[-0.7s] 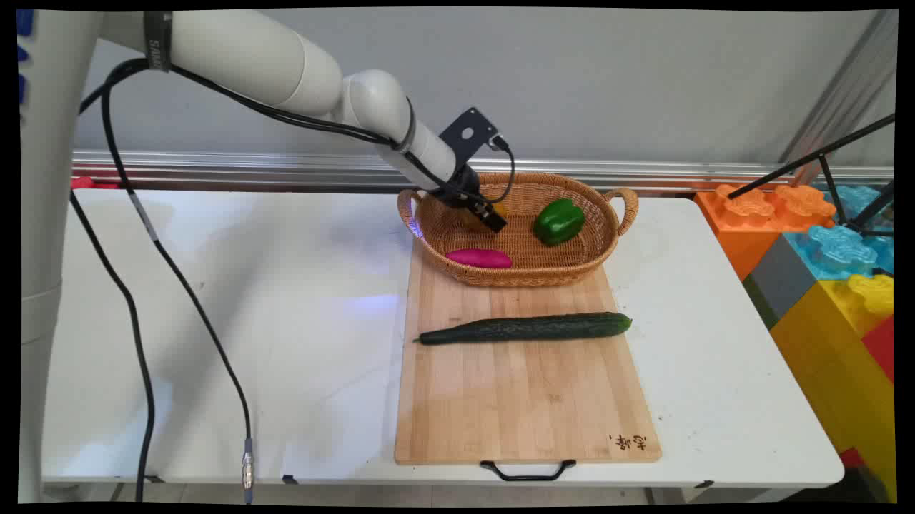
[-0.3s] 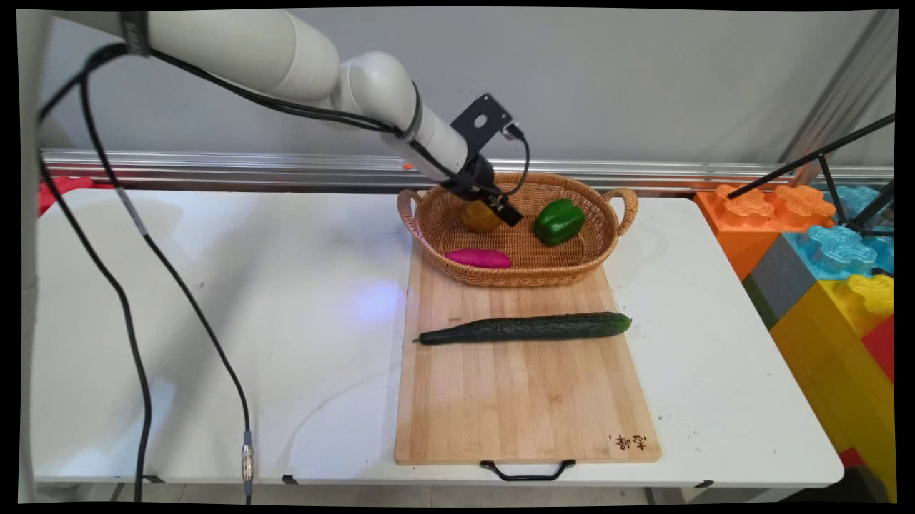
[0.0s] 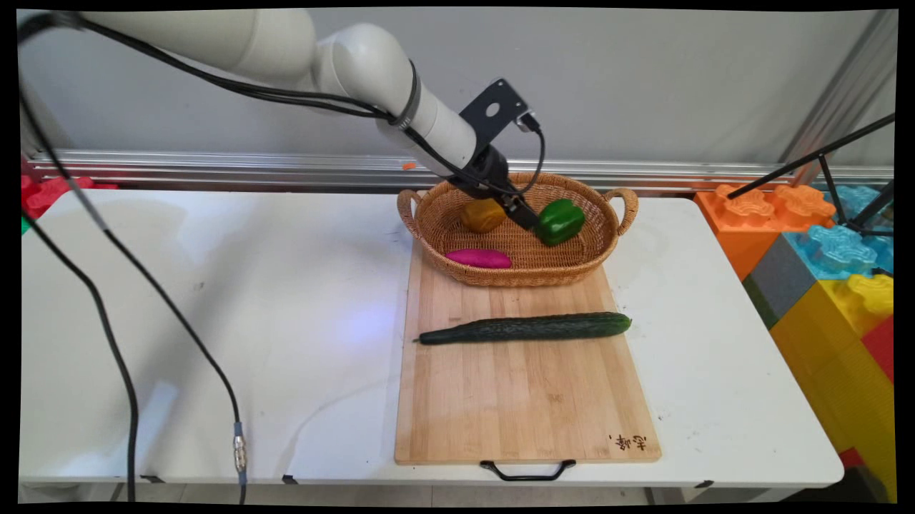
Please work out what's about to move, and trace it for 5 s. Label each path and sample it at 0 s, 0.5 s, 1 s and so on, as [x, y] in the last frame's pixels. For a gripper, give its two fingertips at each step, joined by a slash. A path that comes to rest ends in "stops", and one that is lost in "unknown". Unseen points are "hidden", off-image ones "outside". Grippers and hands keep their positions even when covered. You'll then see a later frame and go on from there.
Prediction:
long dark green cucumber: [525, 328] [525, 328] [525, 328] [525, 328] [525, 328] [525, 328] [529, 332] [553, 296] [583, 247] [594, 215] [566, 217]
black robot gripper: [533, 226]/[523, 206] [532, 270]/[523, 245] [530, 314]/[522, 284] [529, 352]/[522, 318] [529, 359]/[523, 324] [525, 352]/[522, 323] [528, 348]/[525, 326] [551, 310]/[547, 292] [582, 260]/[576, 243] [592, 227]/[586, 212] [563, 228]/[560, 213]

